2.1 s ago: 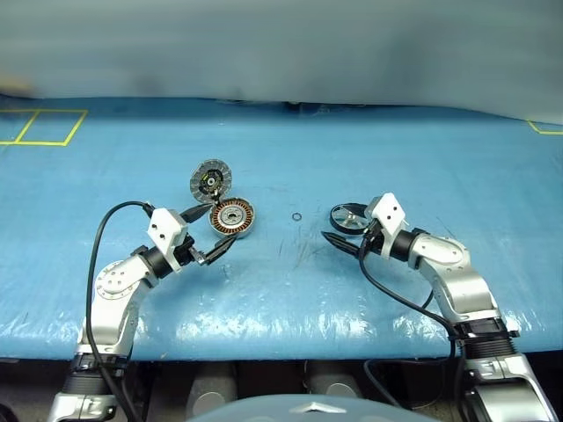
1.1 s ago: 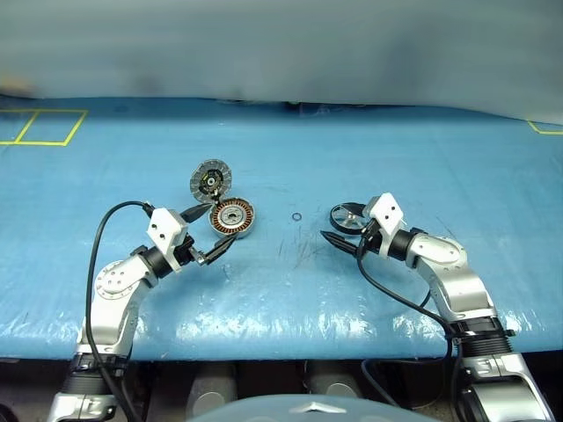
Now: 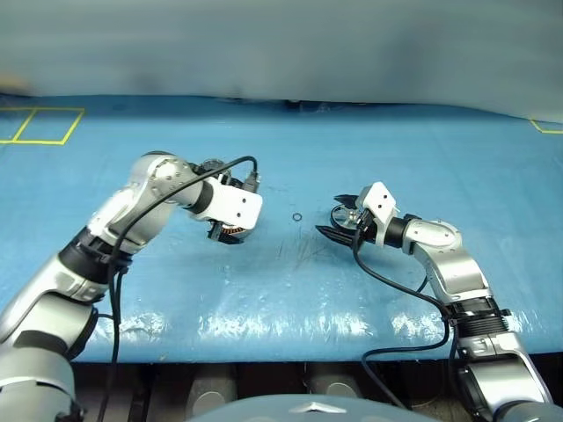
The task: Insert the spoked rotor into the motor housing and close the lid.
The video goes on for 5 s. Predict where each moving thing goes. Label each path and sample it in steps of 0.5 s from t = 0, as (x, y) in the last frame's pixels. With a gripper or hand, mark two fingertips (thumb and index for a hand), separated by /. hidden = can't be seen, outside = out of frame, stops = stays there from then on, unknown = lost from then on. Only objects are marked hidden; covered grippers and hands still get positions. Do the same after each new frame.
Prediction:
motor housing with copper coils: (232, 218) (232, 218) (232, 218) (232, 218) (235, 220) (250, 229) (263, 247) (267, 258) stops
round silver motor lid: (211, 181) (211, 181) (211, 181) (210, 182) (214, 183) (238, 188) (256, 203) (262, 212) (259, 214) stops
left gripper: (245, 190)/(244, 241) (248, 200)/(222, 236) (245, 201)/(222, 235) (241, 201)/(222, 234) (240, 204)/(227, 236) (251, 215)/(251, 244) (260, 224)/(268, 257) (261, 227)/(264, 268) (251, 235)/(255, 278) (249, 243)/(255, 289) (232, 240)/(249, 278)
right gripper: (315, 226)/(333, 198) (322, 228)/(338, 198) (321, 230)/(336, 198) (319, 229)/(334, 197) (317, 228)/(334, 197) (320, 231)/(341, 204) (318, 232)/(340, 205) (313, 231)/(335, 205) (299, 232)/(319, 207) (286, 231)/(306, 208) (283, 227)/(300, 209)

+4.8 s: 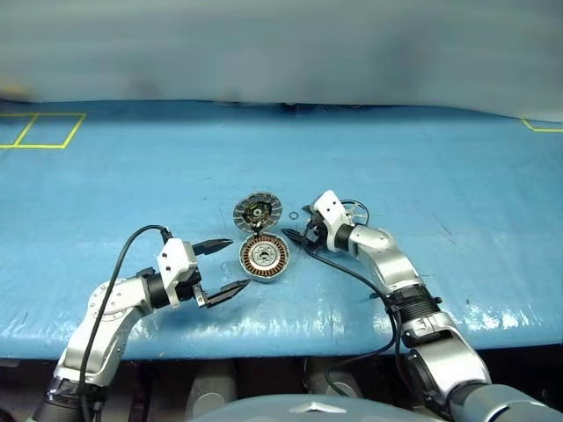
small metal washer: (294, 215) (294, 215) (293, 221) (280, 235) (267, 250) (262, 256) stops
left gripper: (234, 241)/(250, 280) (228, 238)/(249, 274) (226, 236)/(249, 271) (227, 241)/(249, 276) (228, 245)/(250, 280) (228, 247)/(249, 282) (227, 248)/(249, 282) stops
right gripper: (281, 229)/(302, 207) (287, 223)/(297, 211) (290, 224)/(293, 219) (278, 238)/(281, 230) (266, 253)/(269, 242) (261, 259)/(264, 247) (261, 259)/(263, 248) (260, 259)/(263, 249) (261, 254)/(263, 247) stops

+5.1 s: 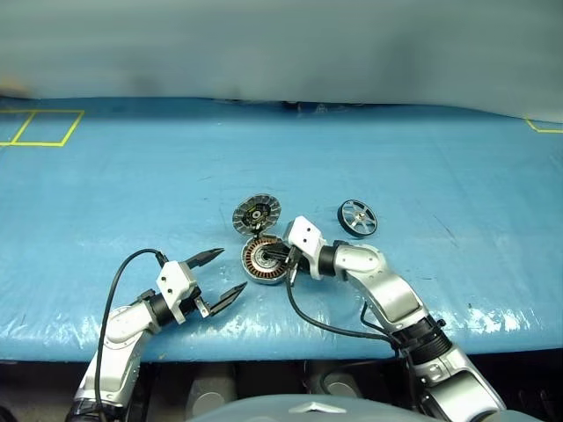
spoked rotor: (357, 218) (360, 219) (358, 218) (363, 214) (361, 211) (362, 213) (360, 214) (342, 219) (309, 230) (283, 243) (275, 250)
left gripper: (224, 250)/(247, 282) (226, 250)/(249, 283) (230, 250)/(251, 282) (230, 249)/(252, 282) (229, 250)/(251, 282) (229, 250)/(250, 283) (229, 252)/(250, 285) (231, 254)/(252, 287) (236, 253)/(255, 289) stops
right gripper: (261, 250)/(263, 246) (281, 230)/(284, 227) (344, 226)/(347, 222) (357, 220)/(369, 211) (361, 212)/(378, 203) (358, 225)/(371, 216) (357, 226)/(368, 219) (344, 228)/(350, 224) (314, 240)/(317, 235) (290, 251)/(293, 246) (282, 258)/(286, 252)

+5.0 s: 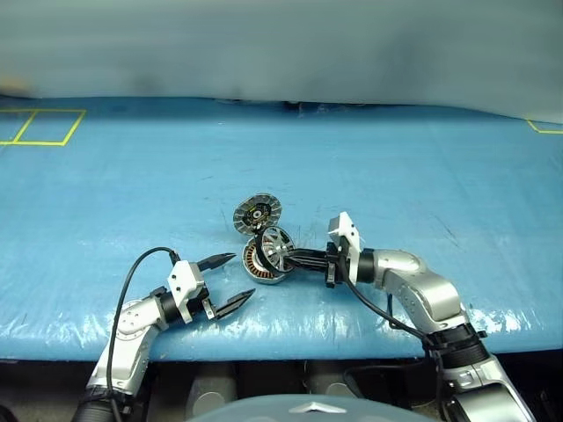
round silver motor lid: (257, 215) (257, 215) (257, 215) (257, 215) (257, 215) (257, 215) (259, 228) (264, 256) stops
spoked rotor: (275, 250) (269, 251) (267, 255) (266, 256) (267, 256) (266, 257) (266, 257) hidden hidden hidden hidden
left gripper: (237, 254)/(256, 288) (237, 254)/(256, 288) (235, 254)/(255, 288) (234, 255)/(254, 288) (231, 256)/(252, 288) stops
right gripper: (282, 258)/(286, 252) (279, 260)/(281, 252) (269, 257)/(271, 251) (263, 256)/(267, 247) (278, 211)/(282, 206) (267, 183)/(270, 178) (257, 213)/(259, 208) (263, 253)/(265, 249) (258, 254)/(260, 250) (271, 232)/(274, 229) (289, 251)/(291, 245)
human hand: outside outside outside outside outside outside outside outside outside (444, 211)/(446, 200) (278, 288)/(238, 246)

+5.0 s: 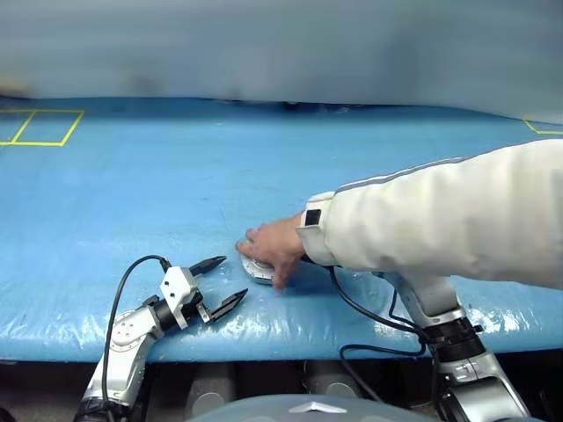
round silver motor lid: (265, 256) (264, 242) (263, 230) (263, 222) (263, 222) (264, 232) (261, 250) (262, 257) stops
right gripper: (289, 251)/(291, 245) (292, 249)/(297, 239) (296, 246)/(304, 231) (299, 237)/(308, 221) (285, 206)/(289, 201) (254, 219)/(256, 215) (252, 252)/(255, 248) (256, 267)/(259, 263) (258, 265)/(262, 254) (259, 258)/(267, 236) (252, 266)/(262, 240)
human hand: (278, 288)/(238, 246) (313, 242)/(280, 213) (360, 194)/(333, 173) (460, 195)/(455, 178) outside (555, 291)/(540, 281) stops

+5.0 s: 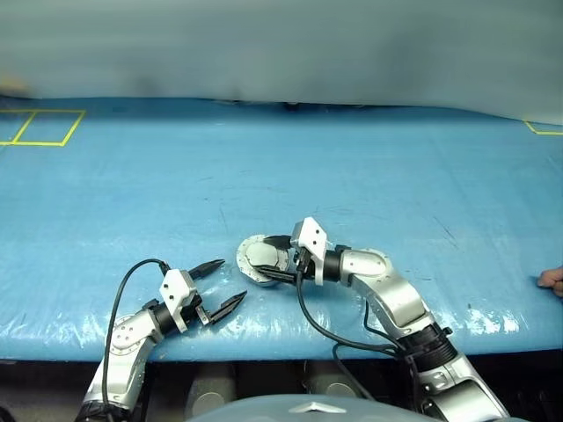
left gripper: (225, 259)/(247, 290) (225, 259)/(247, 290) (225, 259)/(247, 290) (224, 259)/(247, 290) (228, 258)/(247, 283) (235, 257)/(247, 272) (241, 255)/(246, 261) stops
right gripper: (252, 266)/(262, 240) (252, 275)/(265, 240) (254, 273)/(264, 240) (256, 271)/(264, 240) (257, 271)/(264, 240) (256, 270)/(263, 239) (256, 270)/(262, 238) (256, 269)/(264, 237) (260, 260)/(274, 232) (277, 244)/(292, 237) (278, 248)/(288, 244)

